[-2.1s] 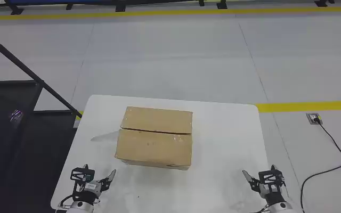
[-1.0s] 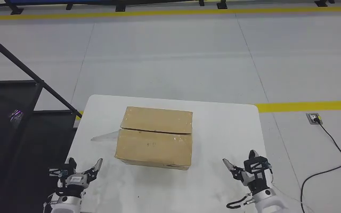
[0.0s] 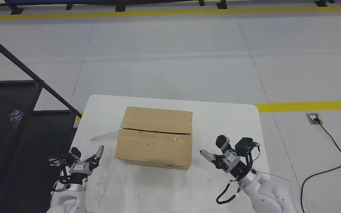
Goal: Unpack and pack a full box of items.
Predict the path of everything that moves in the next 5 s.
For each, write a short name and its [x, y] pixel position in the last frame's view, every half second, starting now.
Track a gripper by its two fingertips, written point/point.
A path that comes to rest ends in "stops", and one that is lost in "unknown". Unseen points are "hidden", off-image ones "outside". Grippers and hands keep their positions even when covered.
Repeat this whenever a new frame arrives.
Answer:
robot's left gripper: [73, 149]/[104, 146] [73, 146]/[104, 143] [76, 144]/[106, 140] [78, 144]/[108, 140] [74, 140]/[104, 142] [87, 150]/[115, 166] [93, 157]/[121, 176] [93, 157]/[120, 176] [94, 156]/[122, 175] [96, 158]/[124, 177] [98, 160]/[125, 179]
robot's right gripper: [200, 153]/[220, 137] [194, 153]/[202, 137] [192, 140]/[198, 133] [197, 150]/[190, 137] [190, 189]/[181, 161] [185, 205]/[179, 177] [182, 178]/[174, 162] [188, 145]/[176, 144] [181, 136]/[174, 148] [182, 119]/[179, 133] [186, 97]/[186, 110]

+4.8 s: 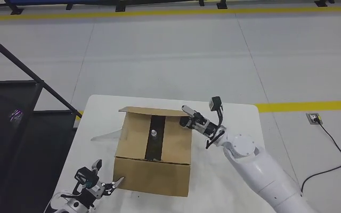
robot's left gripper: [98, 159]/[125, 178] [99, 161]/[126, 181] [100, 163]/[127, 182] [98, 162]/[125, 181] [67, 156]/[101, 163] [84, 147]/[115, 154] [90, 148]/[120, 157] [85, 148]/[117, 154] [90, 145]/[122, 151] [77, 151]/[112, 157] [90, 148]/[125, 161]
robot's right gripper: [184, 106]/[182, 119] [185, 89]/[186, 102] [182, 87]/[188, 101] [182, 85]/[181, 97] [150, 109]/[157, 120] [147, 109]/[154, 122] [147, 108]/[159, 120] [140, 109]/[155, 121] [139, 110]/[154, 122] [135, 108]/[146, 121] [120, 108]/[131, 119]

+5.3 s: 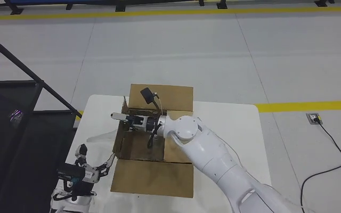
robot's left gripper: [79, 145]/[117, 154] [59, 152]/[97, 156] [66, 151]/[101, 158] [74, 155]/[109, 167] [90, 150]/[124, 166] [80, 140]/[116, 148] [61, 146]/[98, 149] [70, 148]/[103, 152] [71, 146]/[104, 151] [47, 132]/[93, 141] [112, 128]/[143, 147]
robot's right gripper: [113, 115]/[125, 124] [119, 126]/[129, 125] [142, 127]/[154, 125] [135, 115]/[153, 121] [119, 111]/[134, 120] [103, 119]/[119, 125] [110, 118]/[121, 118] [121, 115]/[132, 113] [129, 117]/[139, 113] [151, 119]/[157, 113] [181, 137]/[183, 119]

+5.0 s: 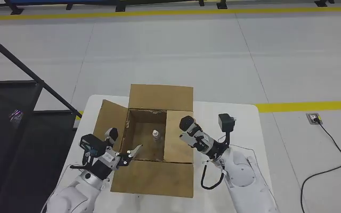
robot's left gripper: [112, 128]/[143, 147] [123, 130]/[151, 148] [151, 141]/[167, 145] [164, 147]/[176, 146] [169, 142]/[180, 144] [183, 136]/[196, 143] [196, 138]/[212, 144] [202, 140]/[220, 146] [197, 131]/[213, 137] [149, 117]/[157, 121] [92, 126]/[89, 127]
robot's right gripper: [181, 137]/[183, 119] [184, 138]/[186, 120] [200, 138]/[200, 118] [217, 144]/[215, 124] [222, 142]/[219, 121] [256, 146]/[250, 123] [279, 158]/[272, 136] [282, 159]/[276, 138] [283, 148]/[277, 131] [225, 127]/[235, 108] [149, 131]/[171, 113]

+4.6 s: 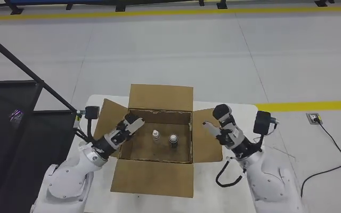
dark can with silver top: [174, 141] [174, 141] hidden hidden hidden hidden hidden [238, 130] [240, 138] [240, 140] [240, 141]
robot's left gripper: [136, 116]/[143, 121] [88, 128]/[84, 130] stops
robot's right gripper: [204, 125]/[219, 106] [147, 130]/[167, 113] [144, 137]/[166, 118] [158, 151]/[181, 131] [163, 147]/[182, 133] [170, 135]/[176, 131] [217, 113]/[227, 112] [238, 126]/[247, 127] [239, 134]/[247, 136] [237, 137]/[248, 140] [232, 136]/[255, 141]

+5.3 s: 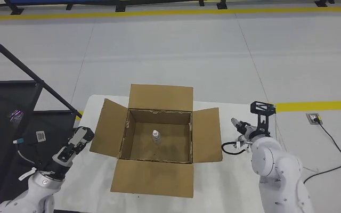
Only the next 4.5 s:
small clear bottle with white cap: [157, 137] [157, 137] [157, 137] [158, 133] [160, 128] [171, 124] [208, 134] [232, 155] [237, 160] [237, 161]
robot's left gripper: [88, 129]/[83, 130] [74, 128]/[67, 127] [70, 128]/[62, 127] stops
robot's right gripper: [231, 119]/[264, 126] [162, 129]/[192, 111] [144, 147]/[166, 127] [147, 143]/[161, 131] [148, 130]/[153, 126] [168, 122]/[174, 119] [226, 131]/[234, 132] [233, 153]/[239, 154] [236, 158]/[242, 160] [232, 158]/[243, 161]

